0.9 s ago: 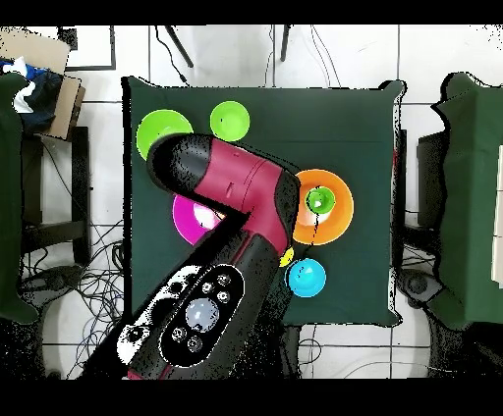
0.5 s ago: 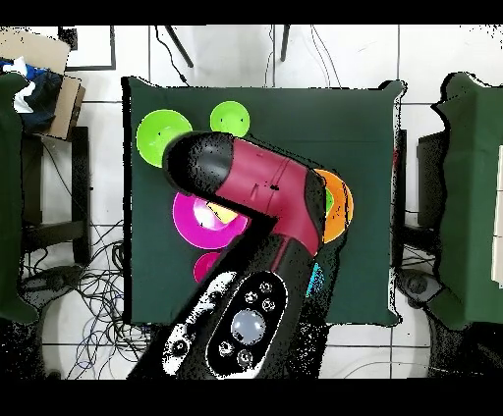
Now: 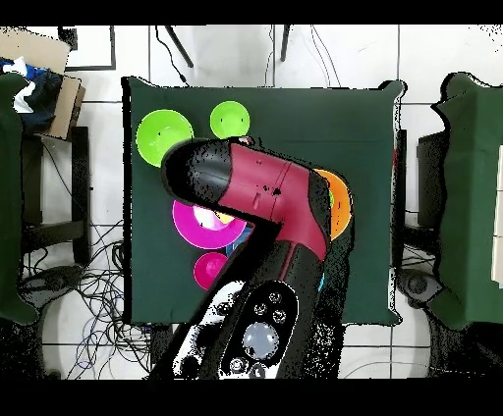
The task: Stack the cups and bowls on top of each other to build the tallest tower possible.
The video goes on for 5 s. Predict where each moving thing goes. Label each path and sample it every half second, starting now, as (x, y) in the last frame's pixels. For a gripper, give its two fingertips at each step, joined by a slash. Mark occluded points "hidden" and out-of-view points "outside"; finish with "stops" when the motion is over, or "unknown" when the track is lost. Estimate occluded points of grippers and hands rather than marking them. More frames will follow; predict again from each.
gripper: (255, 154)/(261, 172) (245, 153)/(252, 172) (240, 155)/(247, 173) (238, 157)/(245, 174) (229, 160)/(237, 176) (219, 158)/(228, 173) (216, 155)/(224, 169) (214, 147)/(222, 162) (212, 136)/(220, 150) (213, 139)/(221, 153) (212, 140)/(220, 154)

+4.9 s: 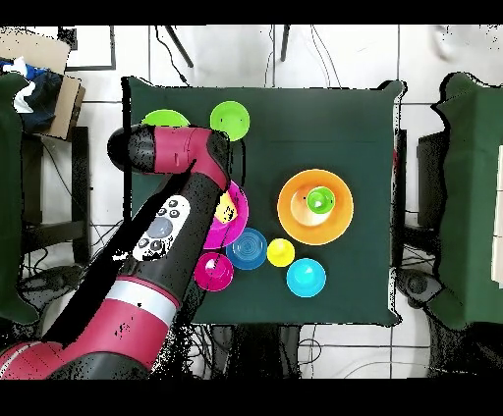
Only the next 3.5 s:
gripper: (212, 140)/(220, 154) (213, 139)/(221, 153) (218, 138)/(226, 152) (225, 147)/(233, 160) (217, 159)/(224, 173) (197, 163)/(204, 177) (199, 164)/(206, 179) (212, 162)/(218, 176)

